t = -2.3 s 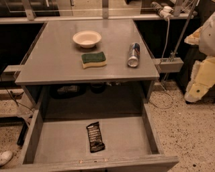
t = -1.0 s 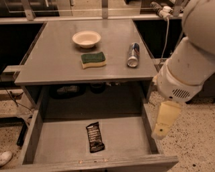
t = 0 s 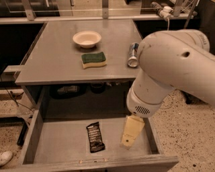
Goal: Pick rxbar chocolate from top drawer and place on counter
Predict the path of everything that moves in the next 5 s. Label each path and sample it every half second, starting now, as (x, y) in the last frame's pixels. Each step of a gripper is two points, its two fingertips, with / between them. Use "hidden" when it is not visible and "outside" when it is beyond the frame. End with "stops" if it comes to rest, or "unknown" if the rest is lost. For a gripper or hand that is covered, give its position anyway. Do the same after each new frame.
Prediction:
robot gripper with yellow fingers: (125, 148)/(131, 92) (121, 151)/(128, 96) (106, 159)/(114, 106) (99, 160)/(107, 108) (92, 163)/(103, 111) (82, 154)/(101, 110) (79, 151)/(100, 109) (82, 151)/(103, 111) (83, 150)/(104, 112) (72, 156)/(97, 120) (68, 158)/(94, 123)

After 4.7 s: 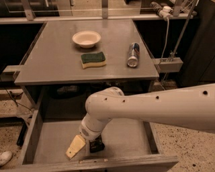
black rxbar chocolate bar: (95, 137) (95, 137) (95, 137) (95, 137) (95, 137) (95, 137) (95, 137) (95, 137) (95, 137) (90, 139) (88, 140)
robot gripper with yellow fingers: (68, 158)/(94, 123) (71, 154)/(96, 120) (77, 147)/(101, 115) (80, 146)/(104, 115) (78, 153)/(104, 121) (77, 154)/(103, 123) (79, 143)/(105, 117) (76, 147)/(104, 121) (70, 154)/(103, 132) (77, 150)/(96, 136) (81, 147)/(93, 138)

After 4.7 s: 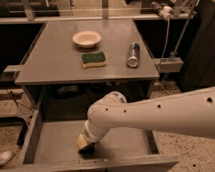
robot gripper with yellow fingers: (80, 148)/(94, 138) (82, 147)/(92, 139) (84, 145)/(91, 140) (86, 144)/(89, 141) (86, 144)/(89, 141) (76, 150)/(97, 136) (70, 154)/(99, 134) (65, 156)/(95, 132) (63, 157)/(91, 131) (64, 158)/(90, 131) (67, 160)/(90, 131)

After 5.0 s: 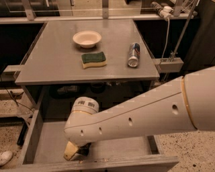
black rxbar chocolate bar: (86, 141) (85, 141) (85, 142) (84, 142) (83, 144) (83, 144) (82, 144) (82, 144) (82, 146) (83, 146) (85, 139)
robot gripper with yellow fingers: (67, 160)/(90, 131) (70, 160)/(90, 132) (74, 161)/(89, 132) (76, 161)/(89, 133) (77, 161)/(88, 134) (78, 160)/(88, 136) (77, 159)/(87, 137) (77, 159)/(86, 139) (78, 159)/(85, 143) (80, 156)/(85, 146) (83, 149)/(86, 140)

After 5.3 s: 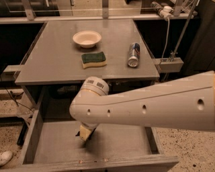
black rxbar chocolate bar: (86, 131) (88, 117) (86, 106) (81, 95) (76, 85) (67, 76) (64, 74) (61, 68) (56, 59) (50, 59) (48, 58)
robot gripper with yellow fingers: (84, 140)/(87, 131) (85, 127)/(89, 118) (83, 117)/(87, 107) (79, 106)/(82, 96) (73, 96)/(77, 86) (64, 87)/(68, 78) (61, 84)/(65, 75) (58, 78)/(62, 69) (53, 69)/(57, 60) (48, 68)/(51, 60) (46, 67)/(49, 59)

